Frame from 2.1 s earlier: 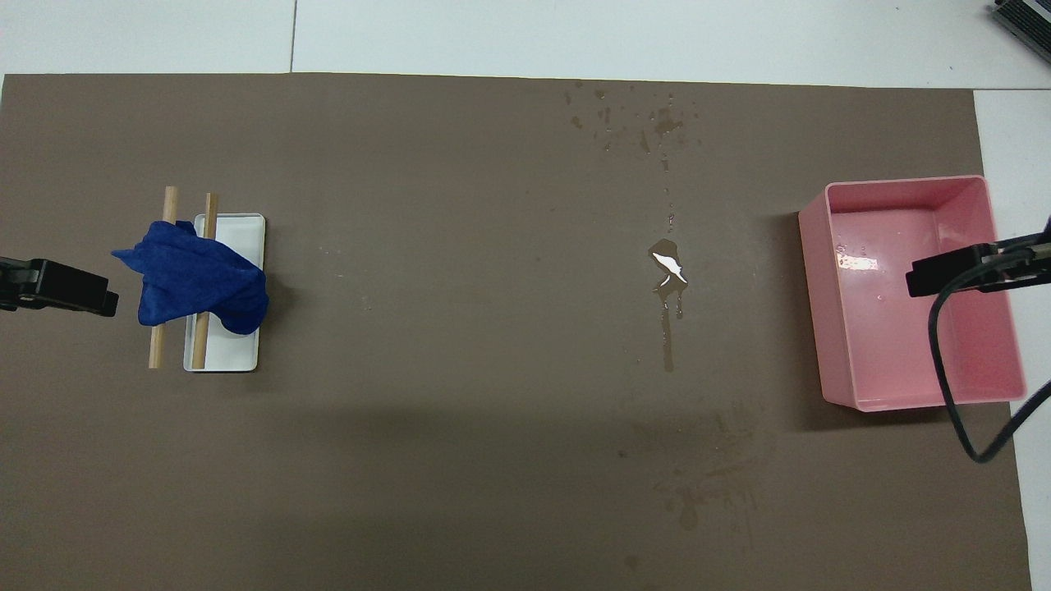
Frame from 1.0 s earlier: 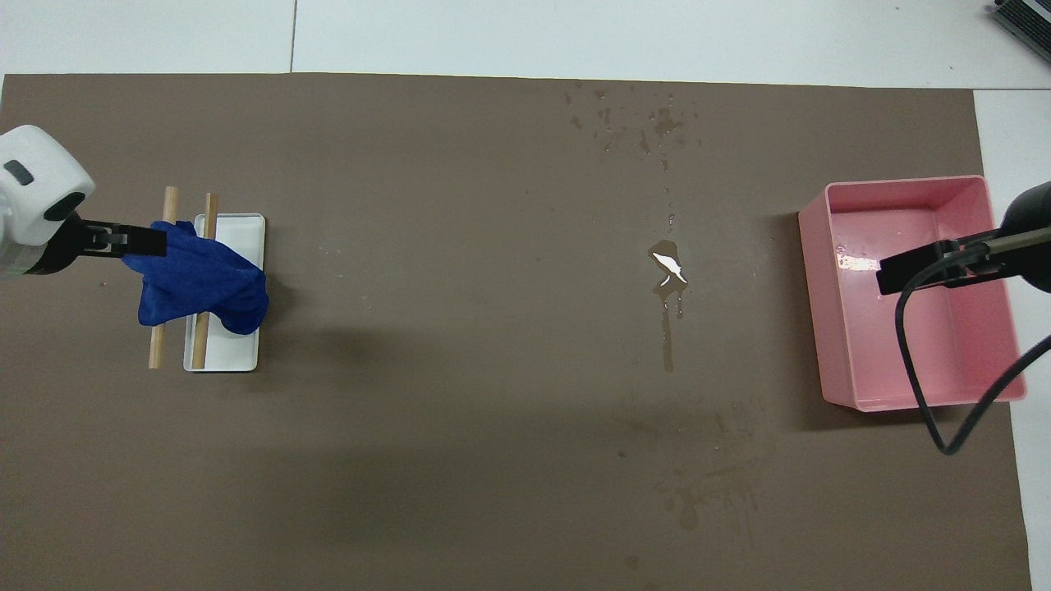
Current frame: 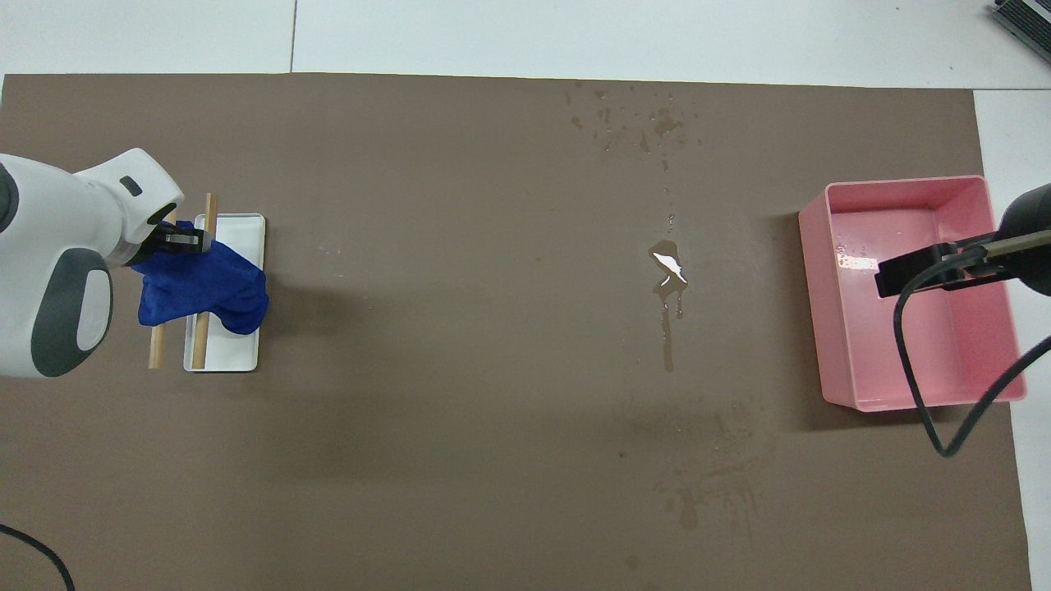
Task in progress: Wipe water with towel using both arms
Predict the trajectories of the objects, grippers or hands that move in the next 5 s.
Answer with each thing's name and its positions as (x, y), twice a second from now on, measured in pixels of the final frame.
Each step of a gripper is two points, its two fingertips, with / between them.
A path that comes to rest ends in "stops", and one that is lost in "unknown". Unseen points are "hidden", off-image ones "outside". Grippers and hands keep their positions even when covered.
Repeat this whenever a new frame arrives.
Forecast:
blue towel: (197, 276) (197, 275) (201, 275) (235, 270) (340, 237) (478, 209) (557, 236) (606, 250) (609, 258) (608, 264) (628, 284)
robot's left gripper: (192, 241)/(142, 237) (171, 238)/(150, 236) (158, 238)/(150, 238) (222, 230)/(217, 236) (276, 163)/(278, 173) (450, 191)/(452, 201) (558, 234)/(561, 244) (592, 234)/(595, 244) (595, 237)/(599, 247) (592, 238)/(595, 248) (586, 226)/(599, 263)
robot's right gripper: (983, 269)/(885, 284) (983, 269)/(885, 284) (983, 268)/(885, 283) (981, 270)/(883, 286) (937, 291)/(847, 302) (800, 311)/(735, 262) (678, 267)/(664, 178) (608, 255)/(614, 167) (588, 281)/(590, 195) (582, 262)/(581, 219) (590, 253)/(588, 241)

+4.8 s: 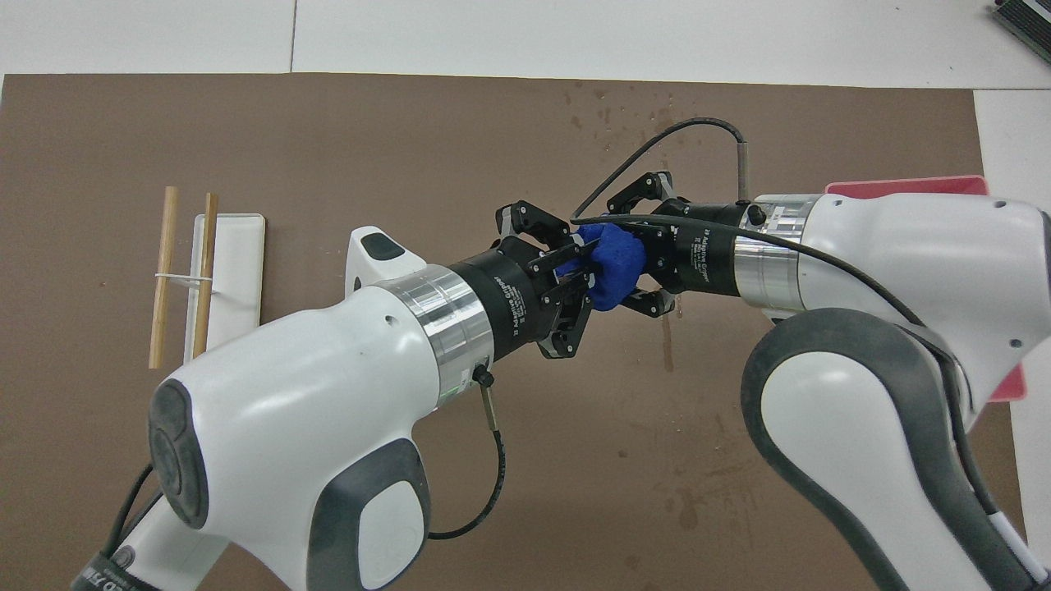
blue towel: (609, 266) (657, 312) (698, 350) (707, 358) (694, 363) (686, 347) (681, 319) (689, 282) (669, 264) (653, 271) (658, 285)
robot's left gripper: (594, 241)/(598, 252) (546, 188)/(577, 269) (445, 155)/(453, 247) (363, 197)/(313, 260) (212, 260)/(121, 272) (184, 287)/(92, 286) (163, 282)/(73, 286) (149, 280)/(59, 284) (130, 287)/(37, 288) stops
robot's right gripper: (586, 247)/(585, 234) (612, 282)/(607, 272) (676, 334)/(666, 331) (695, 353)/(686, 354) (687, 363)/(678, 364) (673, 339)/(665, 340) (666, 303)/(658, 304) (686, 253)/(678, 254) (658, 241)/(650, 241) (622, 248)/(615, 246) (642, 286)/(634, 285)

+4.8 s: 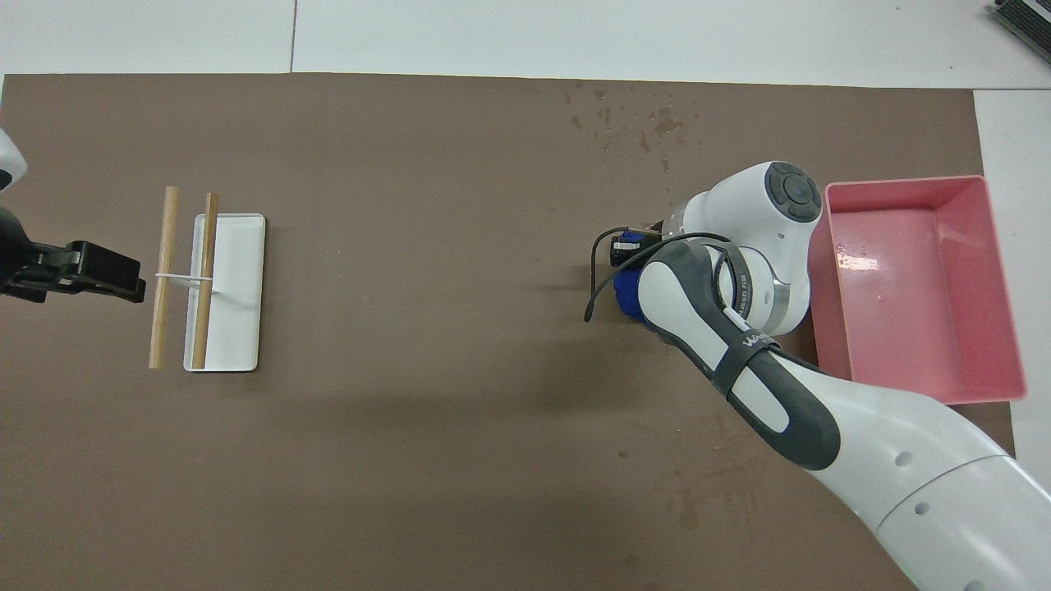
blue towel: (652, 279) (667, 295) (680, 308) (696, 312) (750, 314) (805, 320) (897, 315) (951, 304) (908, 307) (875, 320) (875, 320)
robot's right gripper: (627, 267)/(620, 265) (656, 302)/(648, 302) (663, 312)/(655, 313) (685, 311)/(677, 313) (745, 322)/(737, 325) (806, 313)/(795, 316) (939, 311)/(929, 316) (949, 290)/(939, 295) (952, 277)/(916, 294) (1022, 239)/(949, 272) outside/(990, 288)

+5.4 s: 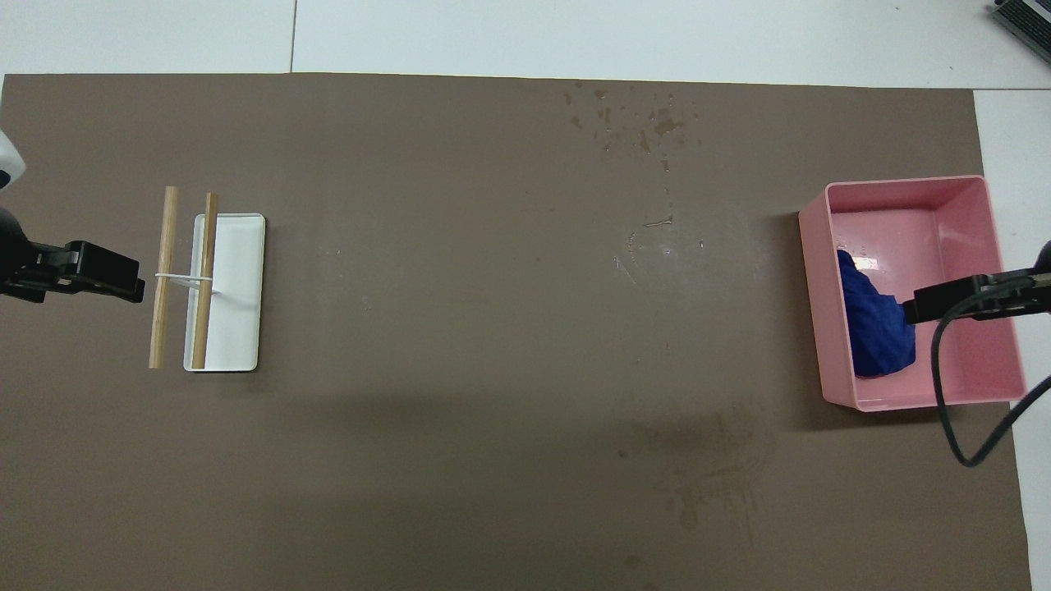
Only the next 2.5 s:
robot's right gripper: (1005, 305)/(917, 312) (990, 302)/(902, 309) (990, 277)/(901, 286) stops

